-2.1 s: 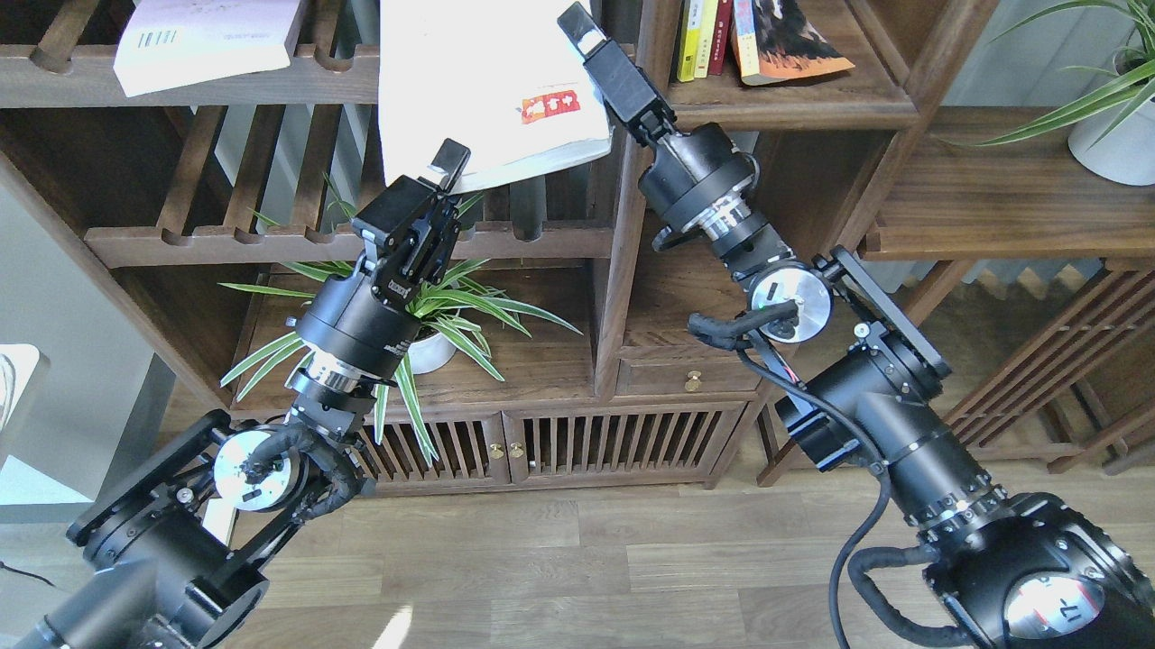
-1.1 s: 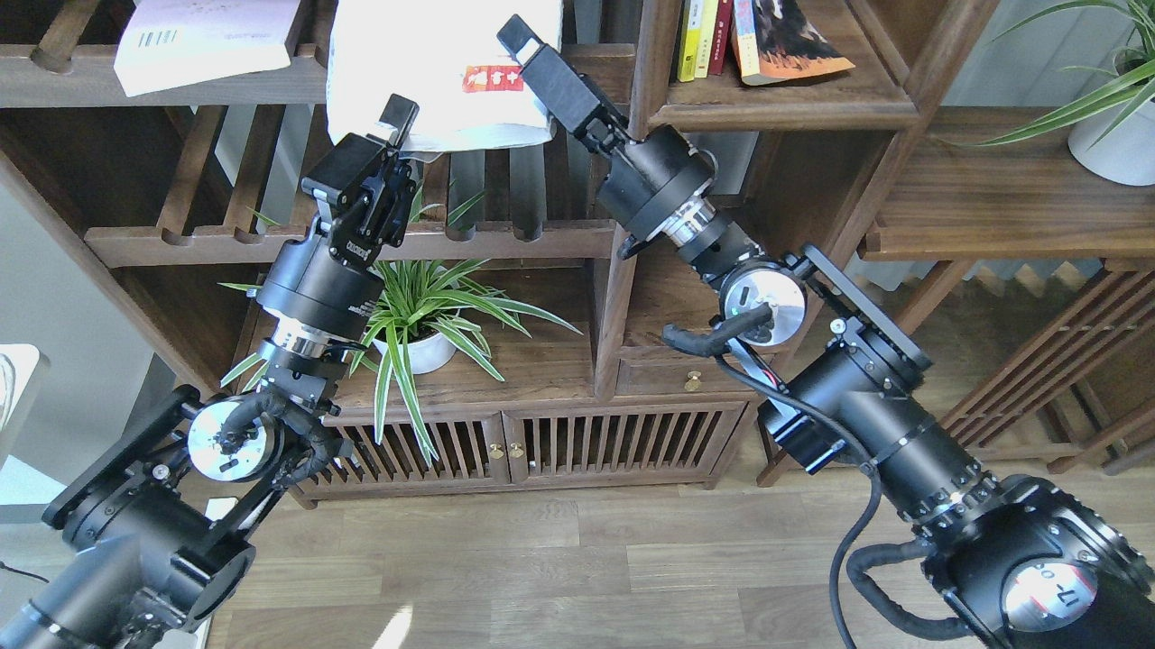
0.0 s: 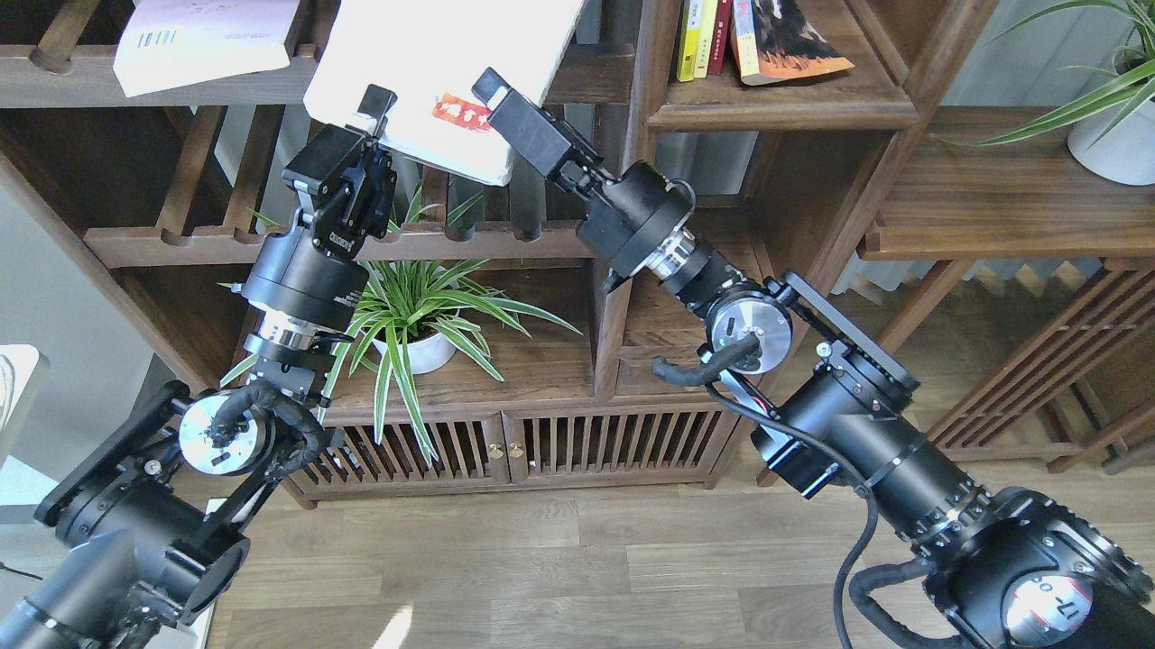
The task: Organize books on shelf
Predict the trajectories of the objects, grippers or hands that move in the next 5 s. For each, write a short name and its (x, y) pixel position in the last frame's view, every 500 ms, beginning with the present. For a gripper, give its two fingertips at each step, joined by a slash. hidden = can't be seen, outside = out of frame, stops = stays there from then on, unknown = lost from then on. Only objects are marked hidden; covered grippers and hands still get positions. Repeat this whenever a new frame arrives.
white book with red logo: (449, 31) (451, 37) (454, 41) (461, 57) (487, 79) (549, 85) (662, 97) (743, 85) (848, 30) (846, 4) (810, 1)
robot's left gripper: (408, 97)/(411, 98) (378, 83)/(409, 95) (339, 103)/(435, 141) (310, 128)/(408, 161) (264, 161)/(361, 187) (251, 170)/(347, 194) (244, 170)/(340, 193) (244, 172)/(340, 195) (255, 178)/(349, 202) (265, 176)/(359, 202) (264, 175)/(358, 201)
robot's right gripper: (485, 69)/(469, 91) (471, 92)/(467, 97) (472, 93)/(469, 98) (475, 124)/(472, 127) (478, 166)/(475, 170) (551, 163)/(549, 165) (696, 157)/(694, 159) (794, 143)/(791, 145) (955, 27)/(952, 29) outside outside

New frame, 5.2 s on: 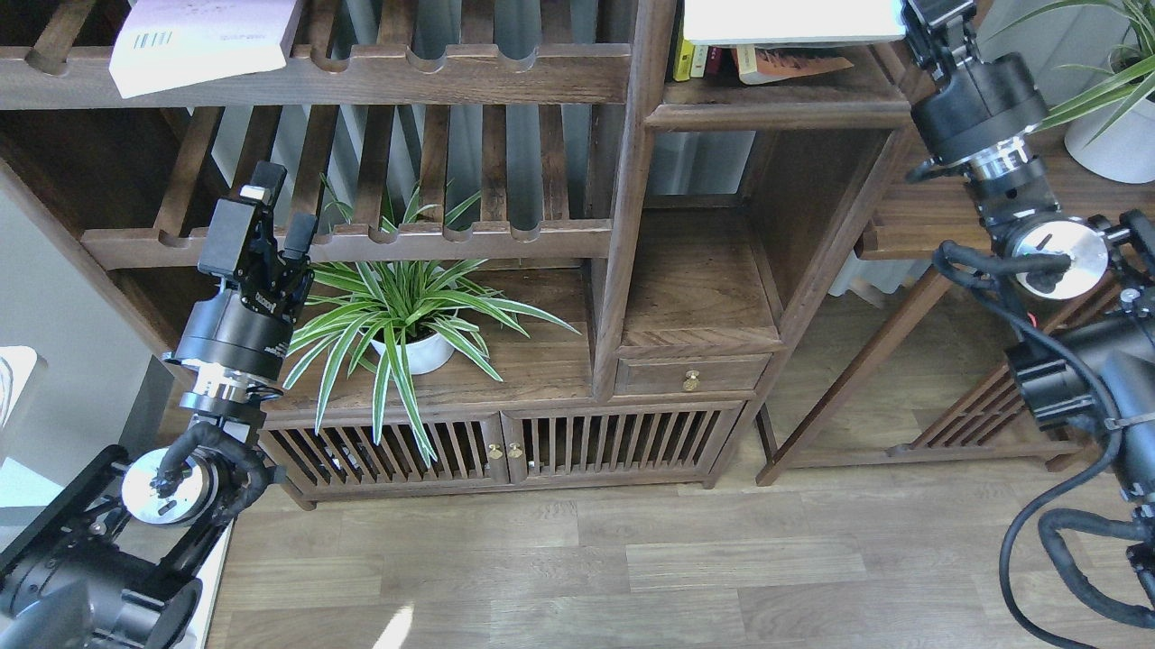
white book with red logo: (794, 0) hidden hidden hidden (821, 16) (818, 13) (821, 30) (825, 41) stops
robot's left gripper: (263, 175)/(357, 201) (263, 179)/(356, 205) (264, 180)/(358, 207) (267, 181)/(360, 208) (267, 178)/(360, 205) (266, 183)/(359, 210) (271, 183)/(364, 210) (272, 172)/(364, 198) (270, 115)/(368, 143) (250, 77)/(351, 101) (224, 60)/(322, 77)
robot's right gripper: outside outside outside outside outside outside outside outside outside (837, 84)/(786, 131) (780, 45)/(725, 94)

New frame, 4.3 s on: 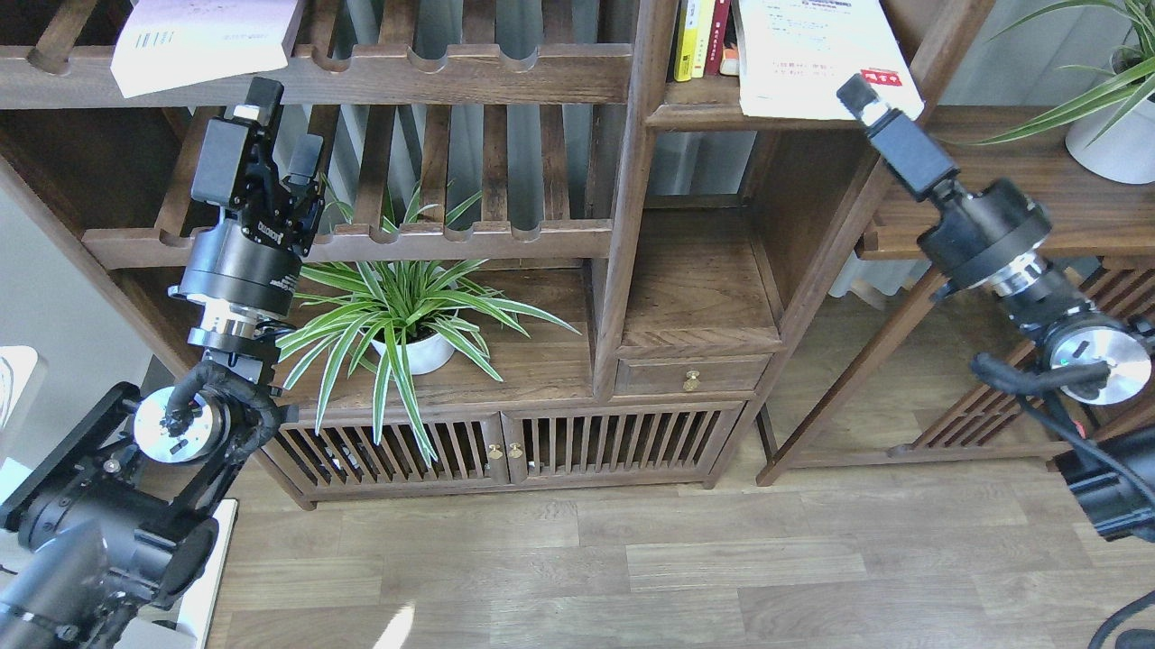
pale lavender book: (213, 25) (213, 25) (213, 25) (213, 25) (213, 25) (213, 25) (213, 25) (213, 25) (201, 5) (188, 0) (221, 1)
robot's left gripper: (261, 90)/(360, 116) (243, 76)/(338, 95) (195, 65)/(293, 82) (178, 79)/(273, 91) (159, 59)/(253, 67) (140, 59)/(219, 62) (149, 65)/(205, 65) (160, 67)/(197, 67) outside outside outside
robot's right gripper: (874, 67)/(819, 116) (783, 78)/(732, 125) (779, 10)/(722, 62) (775, 1)/(717, 53) (774, 1)/(716, 53) (772, 2)/(716, 53) outside/(715, 50) outside/(713, 40) outside/(704, 38) outside/(637, 24) (650, 39)/(593, 83)

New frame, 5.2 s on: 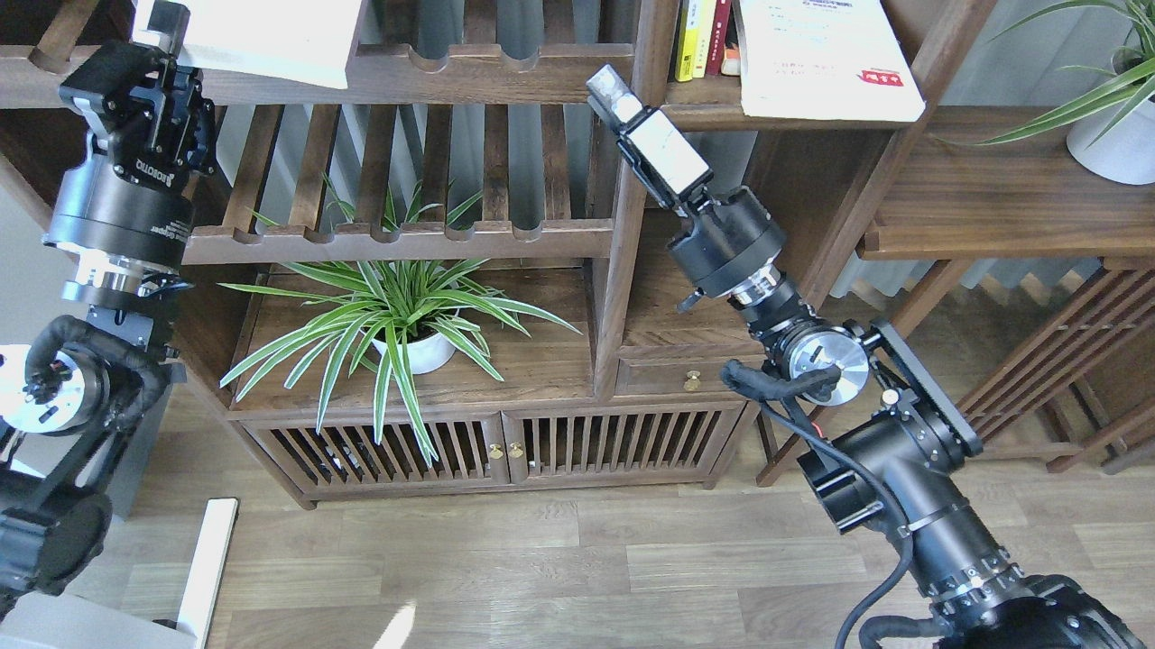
pale lavender book: (256, 4) (316, 36) (388, 55) (458, 70) (432, 45) (432, 34) (470, 46) (498, 60) (501, 65) (501, 69) (515, 87)
robot's left gripper: (208, 10)/(208, 10) (260, 65)/(260, 65) (316, 83)/(316, 83) (400, 102)/(400, 102) (366, 65)/(366, 65) (381, 62)/(381, 62) (416, 70)/(417, 71) (436, 96)/(440, 98) (415, 95)/(452, 120) (371, 76)/(469, 139) (363, 80)/(461, 143)
robot's right gripper: (625, 60)/(571, 106) (585, 81)/(533, 134) (582, 73)/(530, 127) (585, 74)/(531, 130) (581, 95)/(530, 150) (575, 68)/(523, 125) (559, 63)/(509, 122) (548, 56)/(509, 103) (532, 58)/(509, 85) (525, 71)/(514, 84) (521, 103)/(518, 106)

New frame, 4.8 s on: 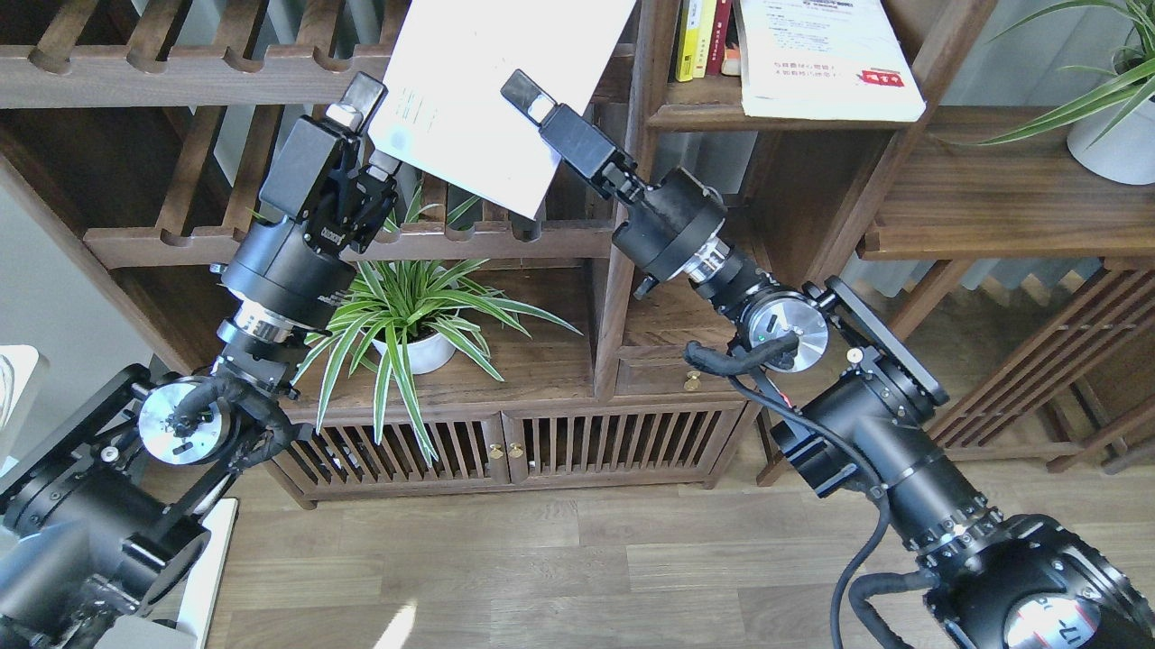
pale lavender book: (502, 72) (537, 111) (607, 112) (723, 81) (778, 65) (771, 21) (737, 6) (740, 2) (783, 0) (807, 0) (816, 0)
robot's left gripper: (365, 77)/(464, 140) (349, 77)/(448, 140) (319, 91)/(417, 149) (313, 121)/(407, 174) (319, 133)/(410, 186) (322, 134)/(413, 187) (326, 136)/(417, 190) stops
robot's right gripper: (522, 77)/(515, 85) (529, 129)/(526, 133) (632, 126)/(629, 129) (703, 126)/(699, 129) (795, 103)/(792, 105) (792, 39)/(788, 41) outside outside outside outside outside

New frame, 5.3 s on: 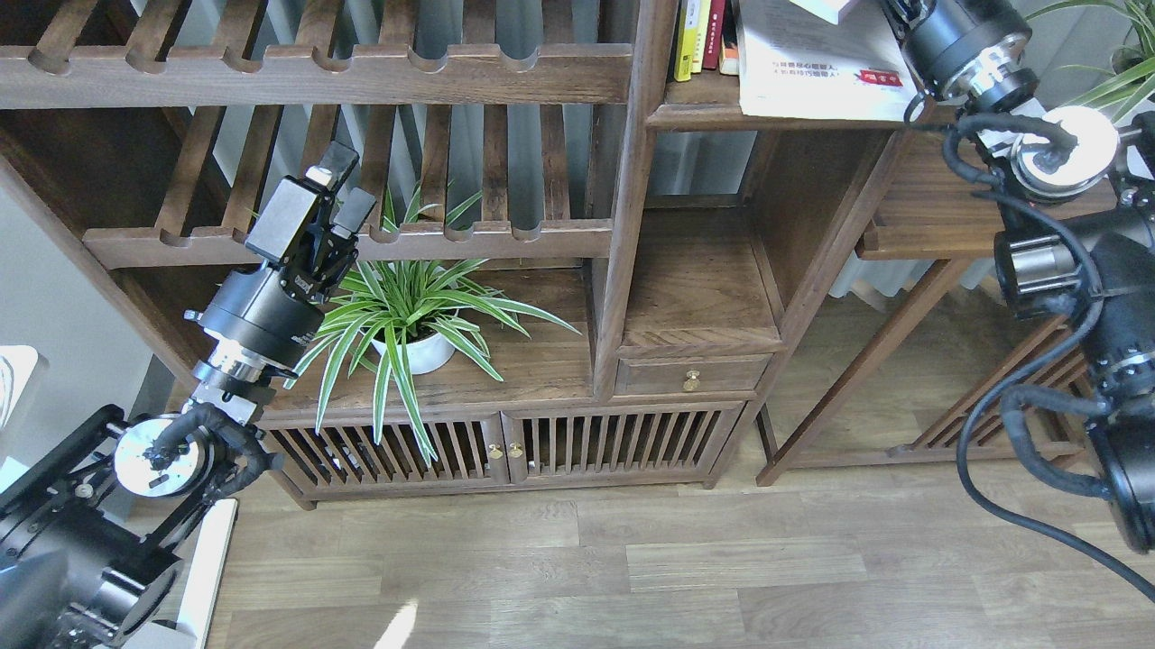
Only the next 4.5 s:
pale lavender book: (816, 0) (798, 0) (787, 5) (781, 20) (793, 23) (803, 25) stops
robot's left gripper: (333, 146)/(422, 200) (334, 151)/(423, 203) (337, 155)/(425, 207) (340, 154)/(427, 207) (341, 150)/(429, 204) (333, 133)/(423, 187) (338, 88)/(433, 144) (358, 23)/(460, 88) (393, 31)/(492, 102) (457, 71)/(547, 146)
robot's right gripper: outside outside outside outside outside outside outside (748, 75)/(677, 137) (687, 83)/(618, 146) (689, 81)/(619, 144)

